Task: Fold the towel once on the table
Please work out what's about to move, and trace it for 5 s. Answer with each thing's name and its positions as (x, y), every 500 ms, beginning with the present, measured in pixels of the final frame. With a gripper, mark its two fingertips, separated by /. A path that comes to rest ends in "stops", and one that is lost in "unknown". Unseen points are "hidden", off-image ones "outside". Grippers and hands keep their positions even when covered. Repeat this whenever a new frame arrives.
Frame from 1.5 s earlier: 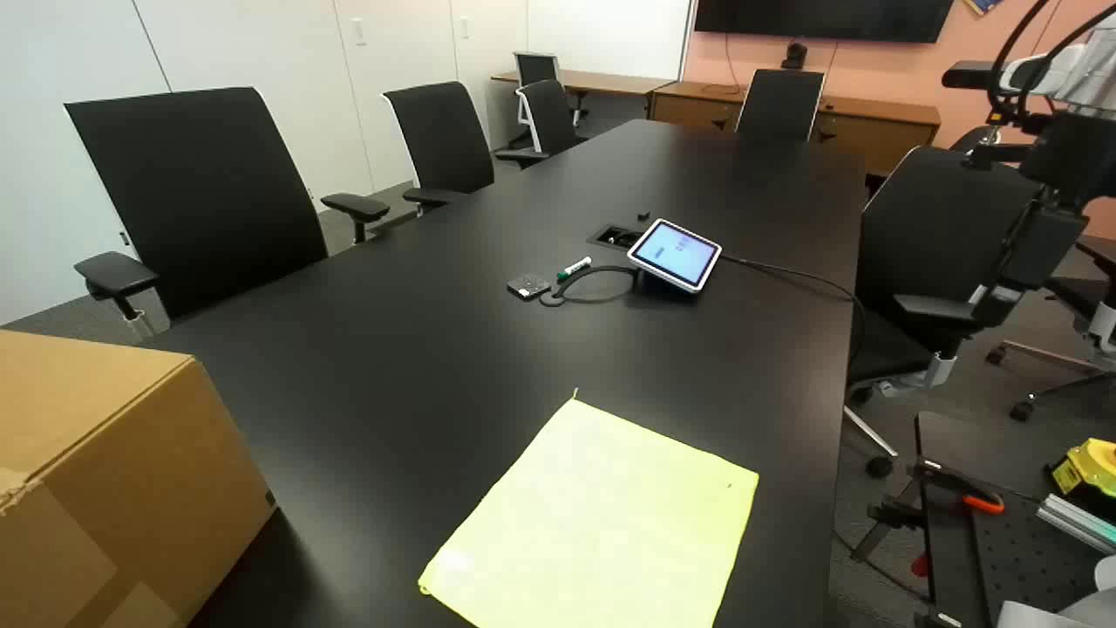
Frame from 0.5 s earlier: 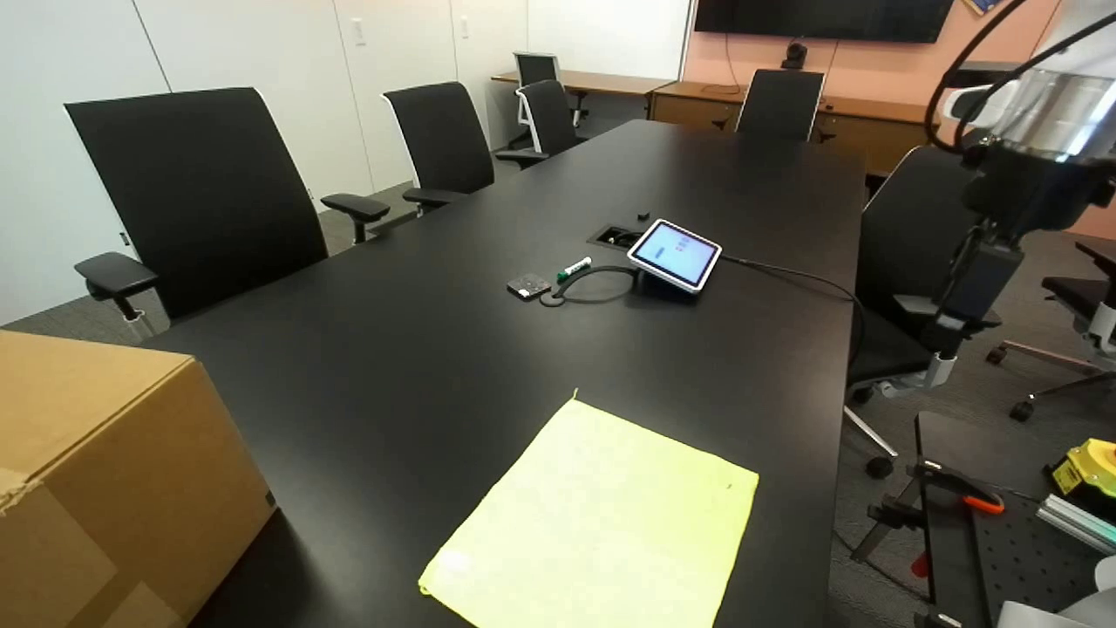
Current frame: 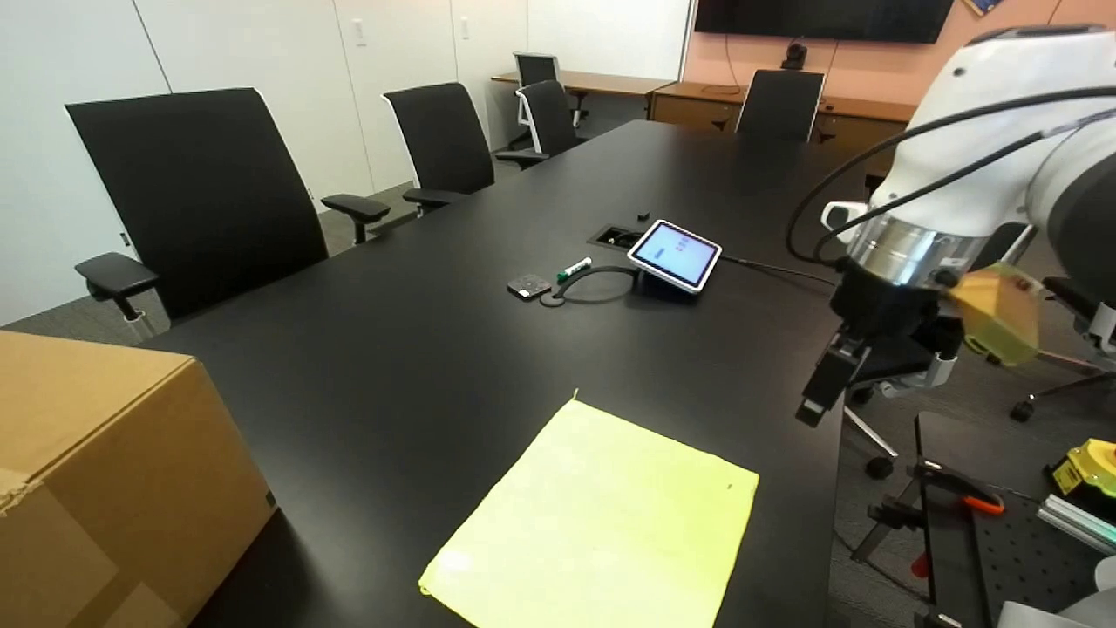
yellow towel: (598, 532) (598, 532) (598, 532) (598, 532) (598, 532) (598, 532) (600, 531) (602, 530) (600, 529) (588, 525) (563, 520)
gripper: (828, 380)/(804, 419) (806, 439)/(770, 470) (786, 468)/(748, 496) (770, 478)/(734, 506) (751, 468)/(720, 499) (744, 465)/(714, 496) (731, 472)/(710, 494) (718, 485)/(714, 489) (714, 478)/(710, 482) (682, 460)/(677, 464) (623, 398)/(617, 400)

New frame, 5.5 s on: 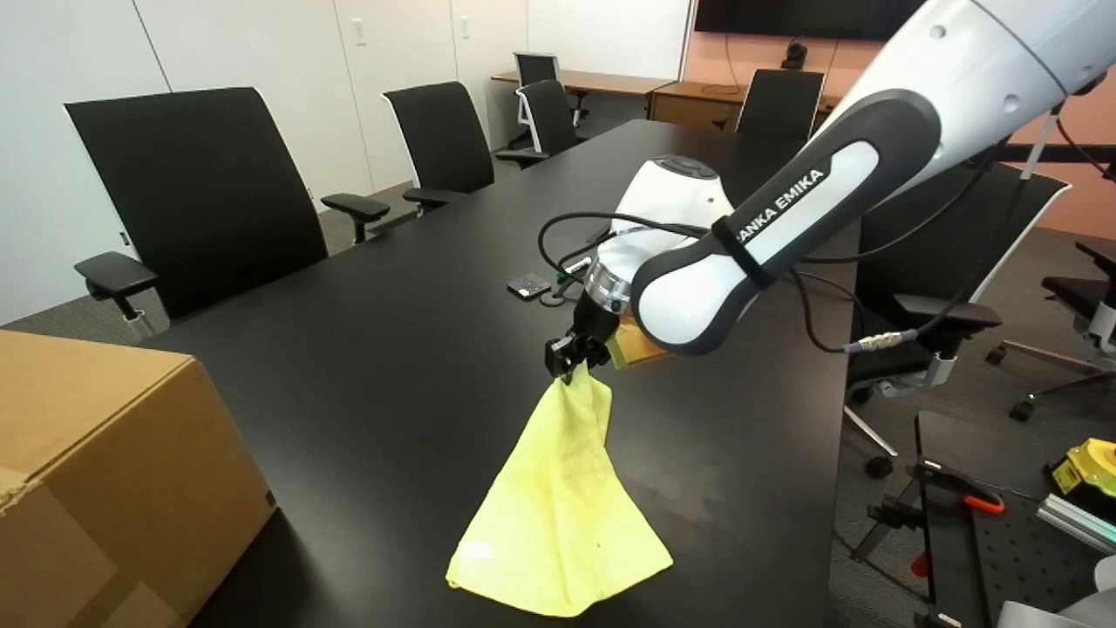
gripper: (570, 380)/(564, 382) (561, 378)/(537, 387) (596, 385)/(552, 406) (642, 451)/(598, 487) (654, 515)/(614, 567) (666, 526)/(631, 581) (662, 522)/(630, 576) (653, 528)/(624, 583) (649, 526)/(624, 579) (631, 537)/(621, 557) (620, 527)/(618, 533)

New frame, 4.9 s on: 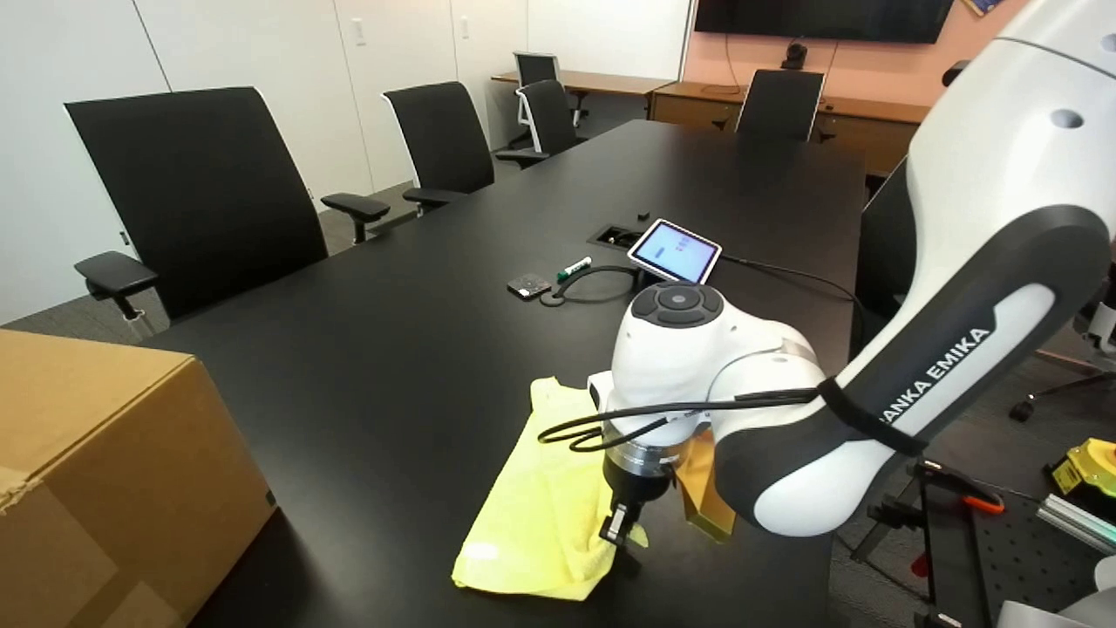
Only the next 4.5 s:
yellow towel: (551, 499) (544, 499) (537, 499) (530, 499) stops
gripper: (620, 529)/(618, 534) (593, 512)/(591, 518) (542, 515)/(540, 522) (500, 534)/(497, 541) (473, 511)/(453, 551) (423, 473)/(376, 540) (478, 432)/(433, 492) (613, 380)/(569, 432) (740, 357)/(689, 397) (848, 305)/(812, 338)

